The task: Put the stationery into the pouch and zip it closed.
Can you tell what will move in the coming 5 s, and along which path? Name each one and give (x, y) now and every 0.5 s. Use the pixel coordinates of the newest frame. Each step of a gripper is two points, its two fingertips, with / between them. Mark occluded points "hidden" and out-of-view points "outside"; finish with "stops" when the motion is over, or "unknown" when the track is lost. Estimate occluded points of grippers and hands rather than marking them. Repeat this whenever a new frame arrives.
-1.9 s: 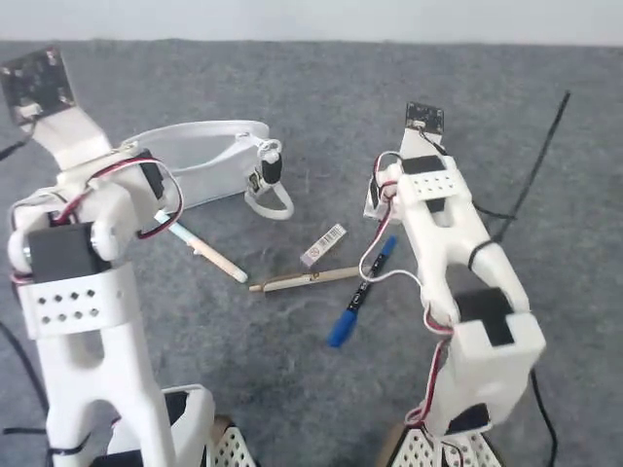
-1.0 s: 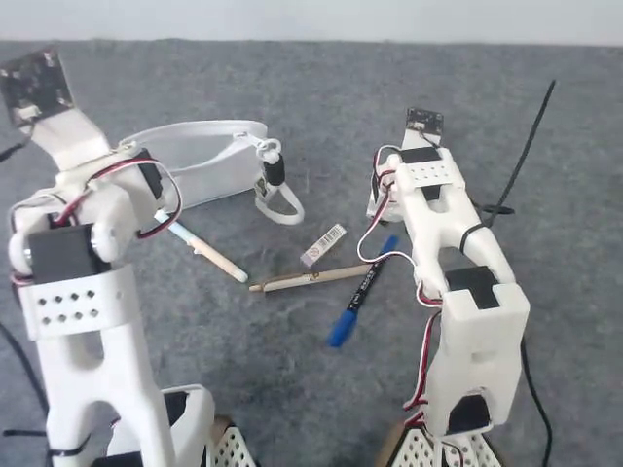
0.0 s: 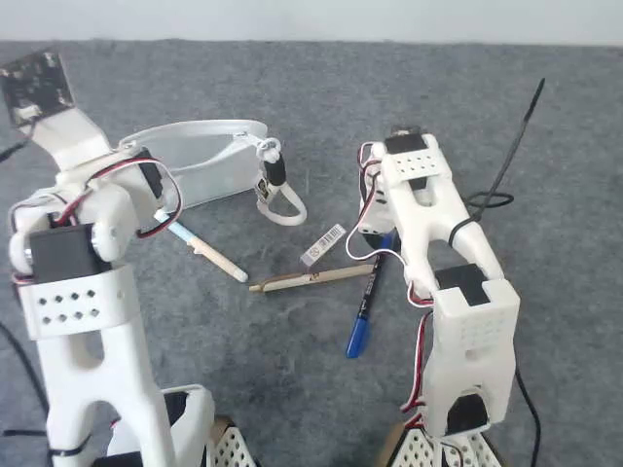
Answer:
blue and black marker: (370, 295) (364, 297) (357, 300) (342, 297) (313, 274) (283, 200) (253, 147) (234, 140) hidden hidden hidden
right gripper: (377, 249)/(391, 252) (366, 248)/(381, 249) (356, 246)/(370, 247) (337, 240)/(352, 238) (311, 220)/(327, 213) (303, 171)/(319, 157) (267, 125)/(282, 113) (240, 118)/(253, 110) (244, 134)/(269, 119) (257, 150)/(301, 123) (306, 166)/(348, 156)

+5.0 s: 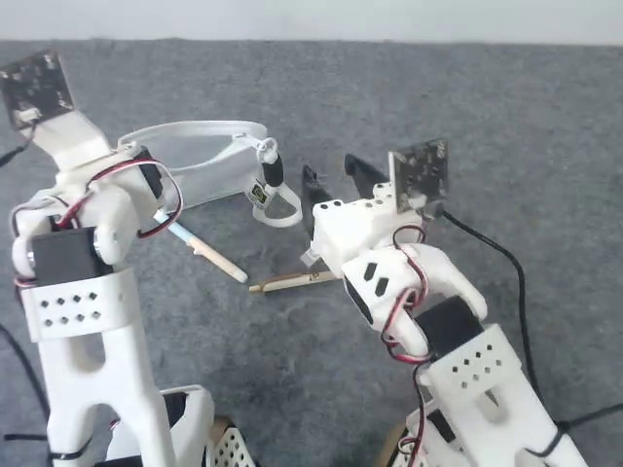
eraser with barcode sleeve: (323, 245) (323, 245) (323, 245) (323, 245) (322, 245) (322, 250) (320, 244) (321, 242) (328, 247) (329, 258) (318, 263)
right gripper: (306, 166)/(348, 156) (309, 198)/(348, 190) (311, 229)/(349, 225) (312, 233)/(349, 233) (313, 238)/(340, 239) (316, 239)/(335, 242) (314, 232)/(333, 235) (314, 228)/(334, 232) (319, 232)/(339, 234) (318, 242)/(339, 242) (307, 248)/(328, 247)

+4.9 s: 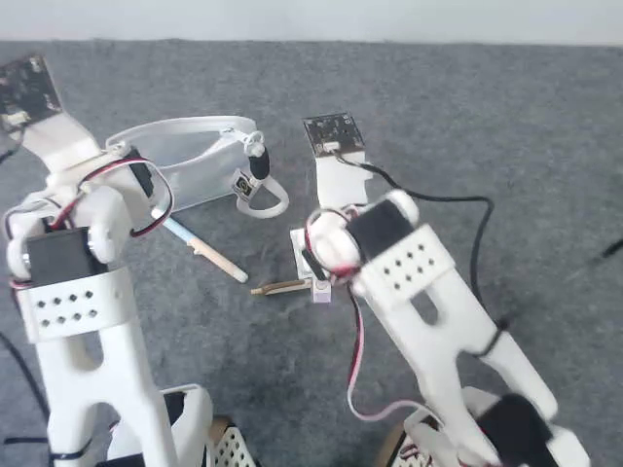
white mesh zipper pouch: (181, 162) (183, 163) (194, 164) (194, 165) (195, 165) (196, 169) (197, 173) (199, 176) (197, 171) (195, 166) (195, 164)
eraser with barcode sleeve: (321, 270) (306, 232) (290, 177) (250, 157) (210, 136) hidden hidden hidden hidden hidden hidden
left gripper: (124, 179)/(131, 175) (125, 179)/(133, 175) (134, 177)/(142, 173) stops
right gripper: (310, 253)/(331, 252) (295, 223)/(317, 219) (276, 165)/(300, 160) (234, 148)/(257, 139) (191, 130)/(214, 118) (193, 150)/(217, 130) (195, 169)/(219, 143) (197, 188)/(222, 156) (234, 213)/(261, 186) (271, 238)/(301, 216) (294, 253)/(324, 236)

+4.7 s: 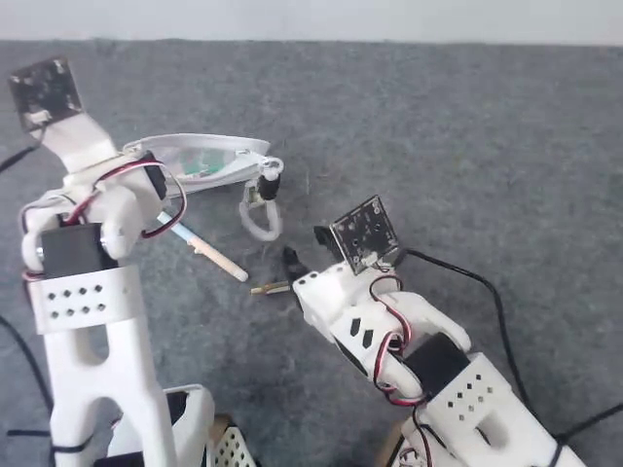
right gripper: (286, 248)/(316, 229) (299, 256)/(330, 241) (311, 263)/(343, 254) (322, 270)/(355, 265) (327, 274)/(357, 271) (328, 276)/(357, 274) (328, 275)/(356, 274) (334, 271)/(360, 272) (338, 271)/(363, 272) (343, 270)/(366, 272) (345, 266)/(368, 271)

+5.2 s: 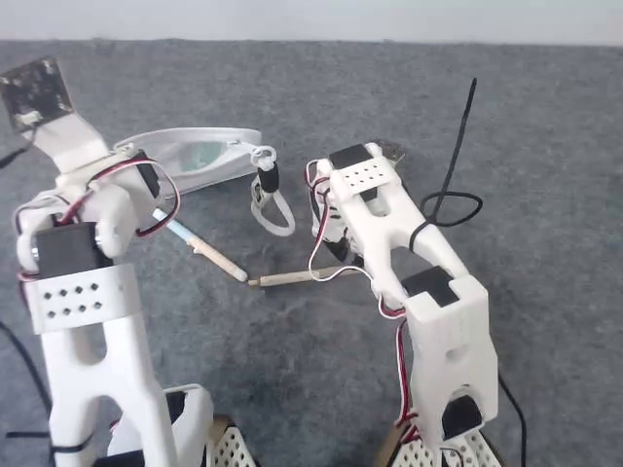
beige pen: (312, 275) (320, 284) (328, 294) (336, 297) (344, 299) (350, 297) (355, 297) (336, 293) (315, 280) (291, 256) (271, 210)
right gripper: (344, 262)/(367, 269) (349, 274)/(369, 279) (355, 285)/(372, 289) (354, 271)/(370, 274) (352, 253)/(367, 255) (354, 246)/(368, 248) (356, 243)/(371, 244) (336, 244)/(350, 243) (319, 234)/(336, 230) (302, 218)/(320, 213) (282, 190)/(301, 181)

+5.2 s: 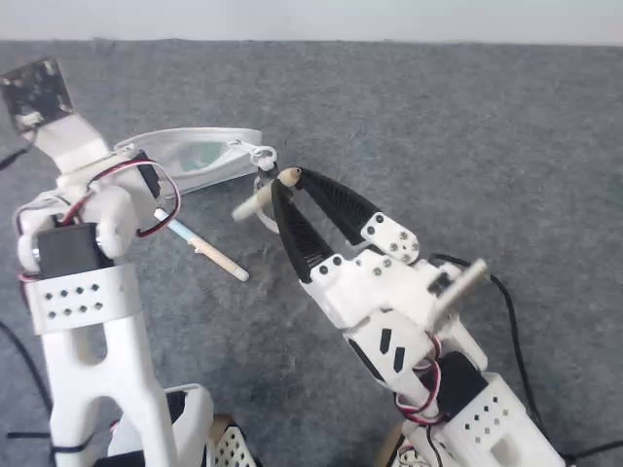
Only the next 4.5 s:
white mesh zipper pouch: (188, 161) (188, 160) (188, 160) (188, 160) (188, 161) (189, 164) (176, 164) (160, 162) (141, 162) (113, 167)
beige pen: (265, 195) (268, 166) (235, 151) (233, 135) (220, 145) (205, 163) hidden hidden hidden hidden
left gripper: (131, 178)/(139, 174) (131, 178)/(139, 174) (131, 178)/(139, 174) (131, 178)/(139, 174) (131, 178)/(139, 174) (131, 178)/(139, 174) (118, 180)/(126, 176) (102, 183)/(110, 178) (84, 186)/(92, 181) (62, 194)/(69, 189)
right gripper: (275, 181)/(295, 170) (278, 167)/(298, 154) (239, 141)/(257, 130) (236, 122)/(255, 110) (216, 133)/(233, 124) (201, 161)/(215, 150) (215, 166)/(237, 151) (237, 167)/(269, 147) (251, 179)/(289, 155) (229, 232)/(263, 210)

